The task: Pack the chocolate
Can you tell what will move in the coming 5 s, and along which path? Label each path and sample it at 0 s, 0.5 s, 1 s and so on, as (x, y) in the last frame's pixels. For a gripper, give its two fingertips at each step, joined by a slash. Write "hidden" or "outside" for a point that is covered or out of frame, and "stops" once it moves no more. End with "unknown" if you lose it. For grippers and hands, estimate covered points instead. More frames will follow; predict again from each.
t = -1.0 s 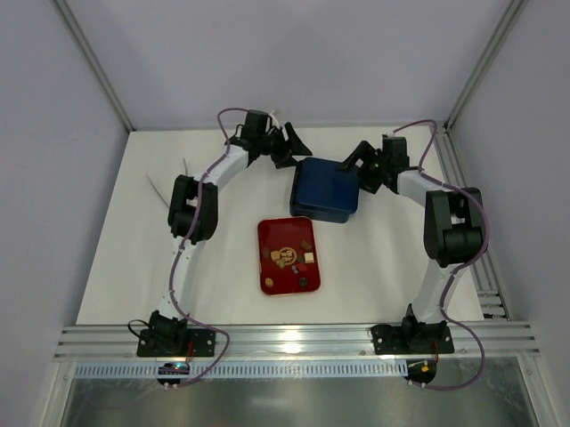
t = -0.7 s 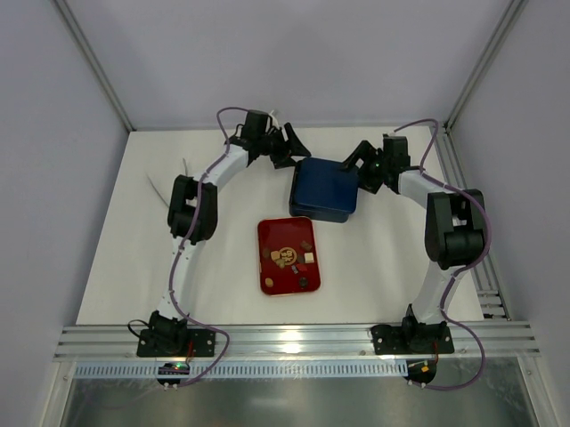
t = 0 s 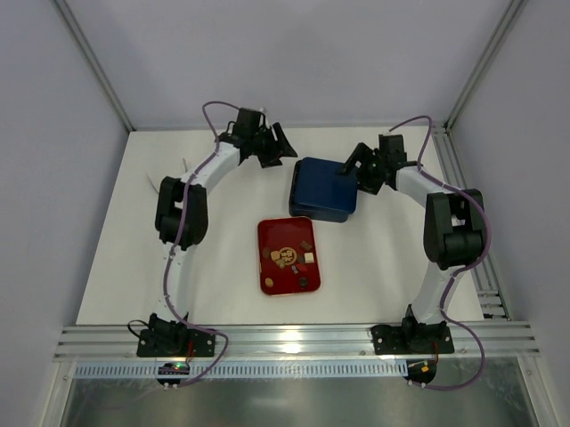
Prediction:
dark blue tin lid: (326, 186) (323, 186) (320, 186) (319, 186) (318, 187) stops
robot's left gripper: (284, 162)/(297, 155) (289, 178)/(302, 170) (289, 183)/(301, 176) (287, 185)/(298, 179) (289, 185)/(297, 181) (288, 188)/(295, 184) (288, 188)/(295, 184) (287, 189)/(295, 184) (280, 199)/(297, 192) (274, 184)/(291, 178) (283, 175)/(298, 168)
robot's right gripper: (338, 173)/(356, 186) (332, 171)/(352, 182) (330, 177)/(351, 187) (328, 181)/(349, 190) (328, 186)/(348, 195) (327, 200)/(346, 208) (333, 205)/(344, 210) (331, 206)/(344, 211) (329, 205)/(347, 213) (336, 191)/(356, 202) (331, 179)/(348, 189)

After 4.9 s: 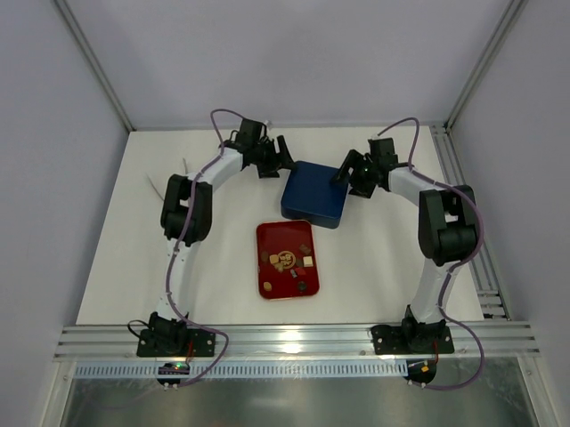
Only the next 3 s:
robot's left gripper: (281, 175)/(297, 169) (287, 174)/(299, 167) (290, 174)/(300, 167) (288, 179)/(297, 173) (280, 181)/(295, 174) (258, 175)/(277, 169) (228, 208)/(249, 206)
robot's right gripper: (332, 181)/(350, 191) (331, 175)/(346, 185) (333, 169)/(346, 178) (334, 168)/(345, 175) (334, 169)/(353, 180) (359, 152)/(383, 163) (385, 192)/(413, 199)

